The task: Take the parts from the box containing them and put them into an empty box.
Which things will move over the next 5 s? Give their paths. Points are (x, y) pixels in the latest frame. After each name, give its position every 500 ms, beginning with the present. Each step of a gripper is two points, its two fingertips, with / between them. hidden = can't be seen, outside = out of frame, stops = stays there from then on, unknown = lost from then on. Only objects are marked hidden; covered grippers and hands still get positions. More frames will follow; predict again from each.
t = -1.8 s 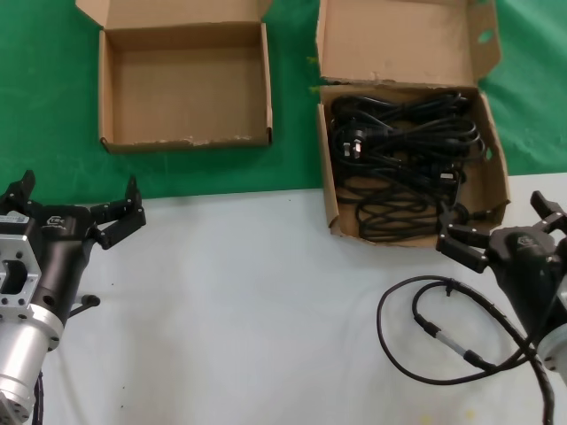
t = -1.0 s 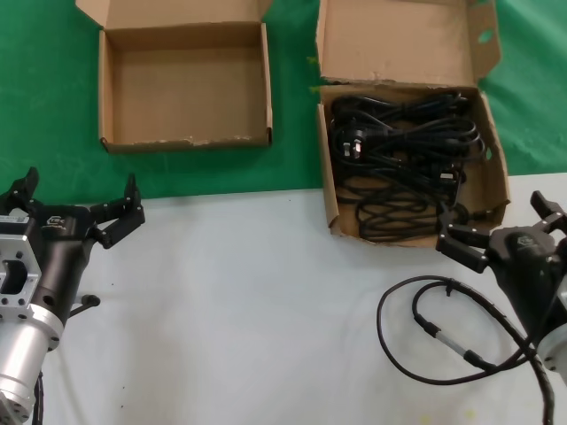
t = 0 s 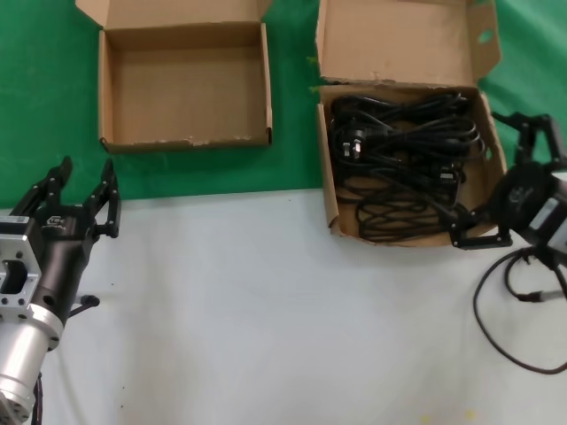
bundled black power cord: (406, 139) (406, 139) (406, 139) (406, 139) (406, 132) (407, 115) (408, 97) (301, 38) (231, 21) (216, 68) (206, 97)
robot's left gripper: (64, 161)/(110, 163) (81, 159)/(95, 159) stops
robot's right gripper: (437, 203)/(494, 117) (436, 201)/(450, 107) (425, 174)/(425, 86) (413, 166)/(411, 91) (403, 142)/(401, 101) (400, 130)/(398, 111) (407, 89)/(407, 76) outside (215, 7)/outside (189, 55)/(186, 36) (194, 35)/outside

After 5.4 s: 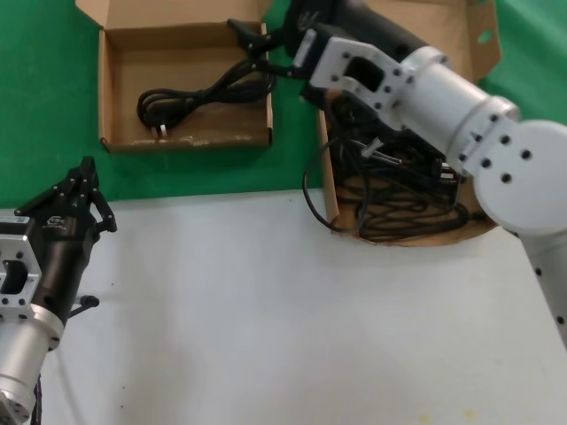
robot's left gripper: (85, 159)/(92, 159) (84, 159)/(92, 159) (77, 160)/(97, 161) (58, 164)/(110, 166) (37, 171)/(123, 174) (28, 176)/(126, 179) (25, 178)/(125, 181) stops
robot's right gripper: (237, 11)/outside (263, 25)/outside (280, 49)/outside (313, 82)/(396, 4) (349, 116)/(439, 59) (388, 152)/(480, 115) (427, 190)/(519, 171) (438, 201)/(530, 186) stops

